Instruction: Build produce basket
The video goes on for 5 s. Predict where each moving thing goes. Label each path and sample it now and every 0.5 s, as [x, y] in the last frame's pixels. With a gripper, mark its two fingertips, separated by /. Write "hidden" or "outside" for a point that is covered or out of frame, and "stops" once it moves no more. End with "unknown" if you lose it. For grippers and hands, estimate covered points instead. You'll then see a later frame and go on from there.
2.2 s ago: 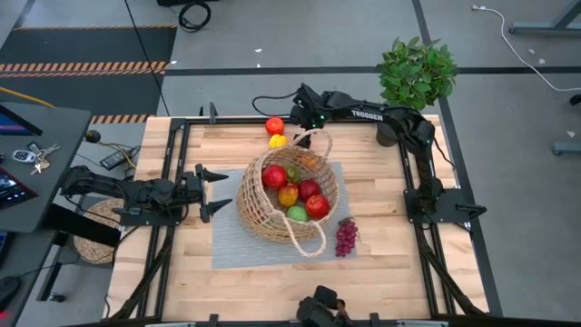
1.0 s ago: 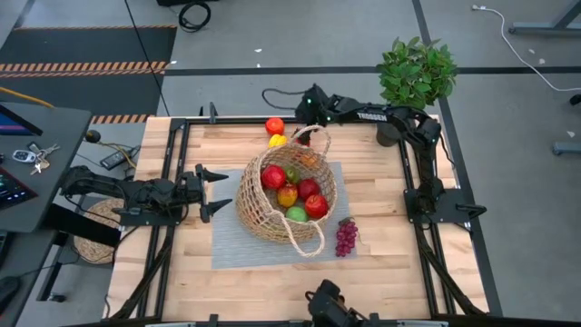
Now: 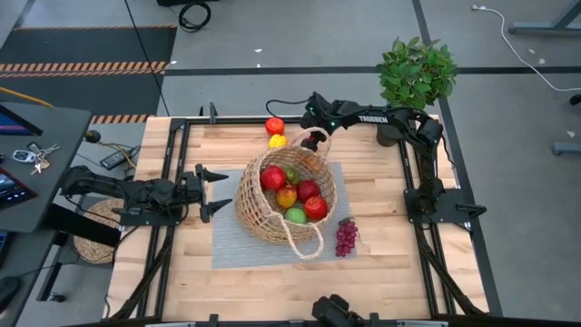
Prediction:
orange: [313, 164] [330, 176] [334, 179] [336, 180] [336, 180] [336, 180] [336, 180] [335, 180] [333, 179] stops
small red fruit: [310, 143] [320, 155] [319, 155] [306, 152] [296, 150] stops
robot's right gripper: [301, 154]/[310, 141] [320, 170]/[328, 157] [325, 171]/[332, 158] [314, 166]/[318, 151] [297, 152]/[299, 137] [321, 157]/[325, 142] [340, 180]/[343, 163] [337, 189]/[340, 171] [330, 189]/[334, 171] [333, 189]/[338, 173] [332, 184]/[337, 170]

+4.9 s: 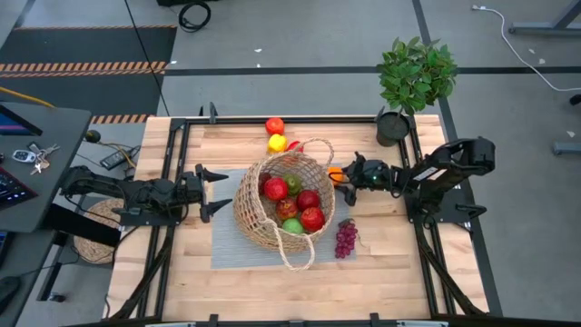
orange: [333, 176] [338, 164] [345, 160] [345, 163] [342, 166] [340, 169] [337, 166] [332, 170] [314, 178] [294, 186] [277, 193]
robot's right gripper: [332, 185]/[337, 171] [333, 173]/[340, 159] [343, 170]/[348, 154] [351, 178]/[351, 161] [365, 174]/[357, 160] [342, 180]/[343, 163] [334, 174]/[342, 155] [330, 177]/[339, 160] [321, 178]/[331, 161] [295, 186]/[301, 170] [282, 201]/[278, 185]

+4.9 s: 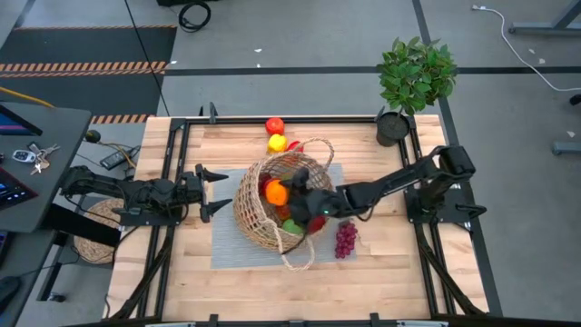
orange: [278, 193] [275, 195] [267, 208] stops
robot's right gripper: [282, 199]/[280, 183] [283, 203]/[279, 184] [285, 199]/[283, 175] [304, 185]/[308, 155] [338, 198]/[339, 171] [361, 202]/[358, 177] stops

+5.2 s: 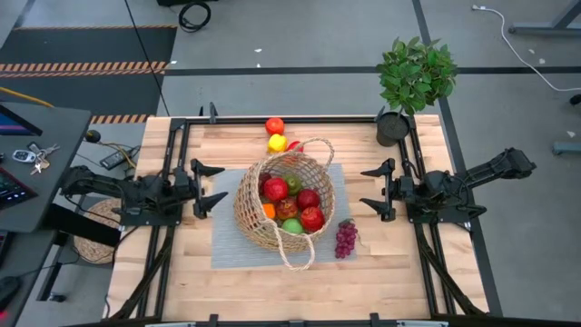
robot's left gripper: [226, 170]/[229, 193] [224, 163]/[230, 184] [224, 139]/[239, 153] [240, 124]/[253, 135] [258, 112]/[269, 123] [267, 106]/[276, 118] [268, 110]/[276, 124] [271, 118]/[278, 132] stops

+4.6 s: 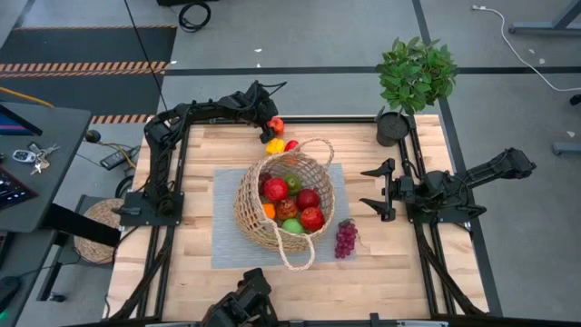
red-orange apple: [274, 126] [274, 118] [279, 103] [289, 126] [294, 142] [295, 160] [295, 171] [296, 181] [294, 185] stops
robot's left gripper: [271, 121]/[276, 135] [271, 112]/[276, 127] [276, 95]/[280, 114] [289, 118]/[289, 139] [291, 130]/[294, 154] [292, 149]/[296, 173] [291, 154]/[298, 173] [291, 163]/[298, 179] [289, 180]/[289, 199] [292, 174]/[286, 198] [296, 172]/[284, 188]

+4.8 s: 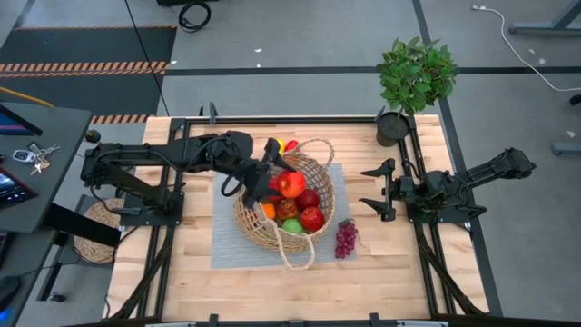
red-orange apple: [290, 183] [291, 182] [292, 180] [292, 180] [292, 181] [292, 182] [292, 181] [290, 178] [287, 172] [285, 168] [288, 179]
robot's left gripper: [295, 171]/[285, 192] [297, 176]/[284, 183] [298, 177]/[285, 181] [295, 166]/[288, 192] [288, 173]/[295, 186] [285, 183]/[298, 175] [287, 176]/[296, 183] [289, 172]/[292, 191] [278, 191]/[279, 209] [280, 155]/[287, 176] [285, 171]/[291, 192]

